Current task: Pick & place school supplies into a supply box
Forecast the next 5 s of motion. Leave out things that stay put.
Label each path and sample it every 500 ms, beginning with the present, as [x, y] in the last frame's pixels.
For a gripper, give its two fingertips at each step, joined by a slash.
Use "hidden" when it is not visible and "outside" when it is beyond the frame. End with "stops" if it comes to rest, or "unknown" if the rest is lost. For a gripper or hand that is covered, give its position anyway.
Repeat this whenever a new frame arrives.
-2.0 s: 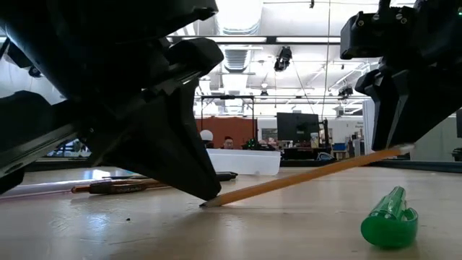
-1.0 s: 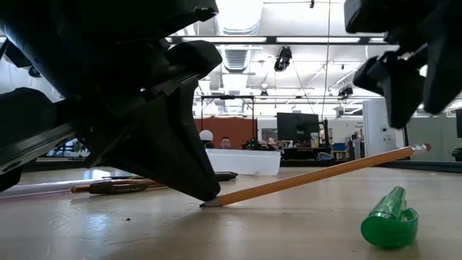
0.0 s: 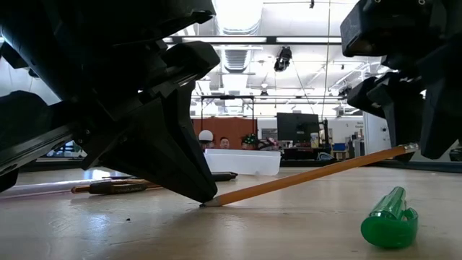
orange pencil: [310, 176] [310, 176] [280, 136] [274, 114] [245, 143] hidden hidden hidden hidden hidden hidden
green pen: [390, 219] [390, 219] [390, 219] [390, 219] [390, 219] [390, 219] [390, 219] [390, 219] [390, 219] [318, 145] [259, 124]
robot's left gripper: [211, 199]/[211, 199] [212, 195]/[212, 195] [208, 115]/[208, 115] [155, 76]/[155, 76] [163, 68]/[163, 68] [163, 69]/[163, 69] [144, 88]/[144, 88] [137, 98]/[137, 98] [132, 102]/[132, 102] [125, 102]/[125, 102] [109, 113]/[109, 113]
robot's right gripper: [424, 158]/[403, 161] [410, 167]/[406, 168] [362, 138]/[362, 138] [305, 117]/[305, 117] [271, 146]/[272, 146] [263, 149]/[267, 151] [301, 133]/[300, 137] [447, 145]/[390, 145] [415, 213]/[357, 201] [360, 181]/[359, 180] [259, 126]/[261, 128]

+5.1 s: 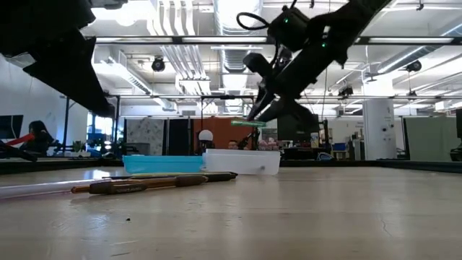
translucent purple pen: [48, 188] [48, 188] [48, 188] [48, 188] [48, 188] [48, 188] [48, 187] [121, 126] hidden hidden hidden
robot's left gripper: [108, 114]/[108, 114] [16, 175]/[16, 175] [54, 132]/[58, 132] [61, 141]/[68, 137] [52, 167]/[58, 166] [56, 180]/[67, 180] [48, 200]/[53, 202] [95, 149]/[97, 149] [228, 105]/[229, 105] [234, 136]/[241, 130] [169, 116]/[178, 108]
robot's right gripper: [248, 123]/[251, 126] [248, 114]/[259, 125] [269, 116]/[280, 127] [269, 116]/[280, 127] [272, 118]/[283, 128] [272, 118]/[283, 128] [272, 118]/[283, 128] [284, 90]/[293, 99] [318, 86]/[328, 97] [320, 96]/[329, 106] [331, 127]/[334, 133]

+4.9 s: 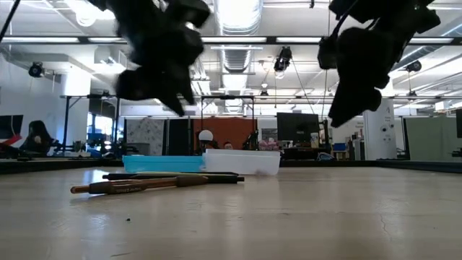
brown pen: [139, 185] [139, 185] [177, 142] [226, 98] hidden hidden hidden hidden hidden hidden hidden
black pen: [199, 175] [199, 175] [199, 175] [199, 175] [199, 175] [199, 175] [199, 175] [200, 167] [205, 125] [228, 117] hidden
robot's left gripper: [190, 111]/[198, 103] [162, 162]/[173, 157] [157, 197]/[161, 199] [232, 88]/[233, 87] [232, 135]/[241, 130] [165, 79]/[174, 73] [136, 105]/[144, 100] [131, 103]/[138, 98] [132, 103]/[138, 99] [136, 101]/[143, 96] [121, 136]/[117, 135]
robot's right gripper: [330, 118]/[333, 126] [335, 132]/[337, 139] [331, 130]/[333, 137] [325, 102]/[330, 109] [325, 107]/[329, 115] [258, 111]/[255, 117] [217, 155]/[215, 155] [211, 178]/[211, 175] [232, 176]/[232, 176] [228, 115]/[229, 115] [244, 108]/[254, 113]

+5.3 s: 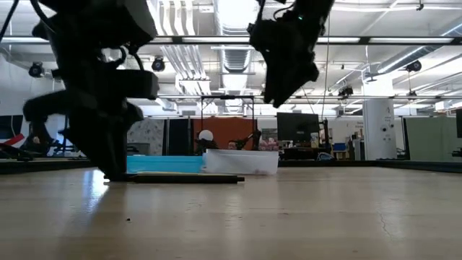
slim dark pen: [160, 177] [165, 173] [219, 112] [219, 128] [219, 145] hidden hidden hidden hidden hidden hidden
black click pen: [186, 179] [186, 183] [188, 183] [188, 183] [188, 183] [188, 183] [188, 183] [188, 183] [188, 183] [185, 174] [182, 165]
robot's left gripper: [124, 170]/[117, 173] [127, 174]/[127, 174] [213, 107]/[214, 106] [216, 145]/[223, 140] [224, 141]/[230, 138] [232, 156]/[235, 156] [244, 133]/[246, 133] [237, 150]/[244, 148] [220, 91]/[222, 86] [187, 155]/[181, 157] [173, 199]/[170, 201]
robot's right gripper: [266, 103]/[274, 107] [296, 88]/[305, 93] [310, 92]/[321, 98] [311, 98]/[322, 103] [312, 101]/[323, 105] [313, 102]/[324, 106] [313, 103]/[325, 106] [314, 103]/[325, 106] [319, 107]/[326, 109] [321, 109]/[326, 110] [299, 98]/[305, 101]

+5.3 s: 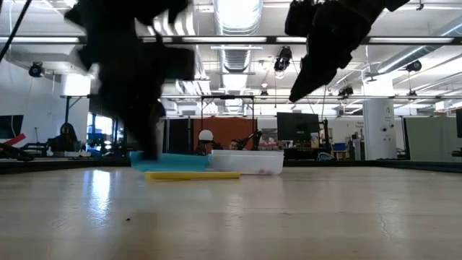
black click pen: [180, 159] [237, 135] hidden hidden hidden hidden hidden hidden hidden hidden hidden
yellow highlighter: [192, 176] [192, 176] [192, 176] [192, 176] [192, 176] [192, 176] [206, 145] [228, 100] hidden hidden hidden
robot's left gripper: [157, 167]/[157, 167] [233, 116]/[233, 116] [227, 112]/[235, 107] [155, 53]/[161, 46] [143, 55]/[149, 49] [132, 69]/[137, 64] [132, 66]/[137, 61] [132, 66]/[137, 62] [95, 114]/[101, 113] [97, 153]/[106, 150] [106, 136]/[116, 131]
robot's right gripper: [291, 95]/[290, 101] [282, 93]/[291, 97] [295, 98]/[301, 101] [250, 121]/[242, 125] [203, 162]/[199, 159] [208, 180]/[207, 177] [222, 192]/[222, 192] [256, 116]/[256, 116] [251, 137]/[262, 141] [279, 128]/[288, 129] [296, 125]/[299, 126]

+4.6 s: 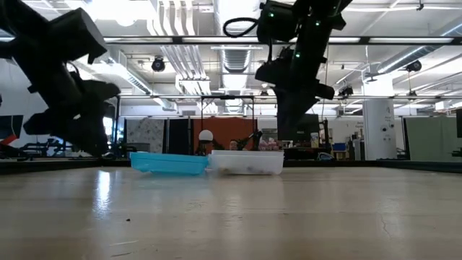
clear supply box with blue lid: [207, 162] [207, 162] [207, 162] [207, 162] [209, 162] [223, 162] [251, 162] [252, 162] [251, 162] [255, 159] [257, 154]
robot's left gripper: [99, 151]/[107, 147] [97, 141]/[108, 136] [108, 164]/[118, 157] [122, 171]/[122, 171] [144, 172]/[144, 172] [160, 161]/[160, 161] [193, 124]/[193, 124] [162, 154]/[162, 154] [178, 173]/[178, 173] [195, 154]/[195, 154] [206, 133]/[206, 133]
robot's right gripper: [280, 126]/[288, 127] [302, 123]/[304, 124] [293, 140]/[295, 141] [291, 146]/[293, 147] [278, 146]/[280, 148] [277, 152]/[278, 153] [278, 155]/[280, 156] [299, 139]/[301, 139] [310, 165]/[311, 166] [312, 168]/[313, 169] [313, 168]/[315, 168]

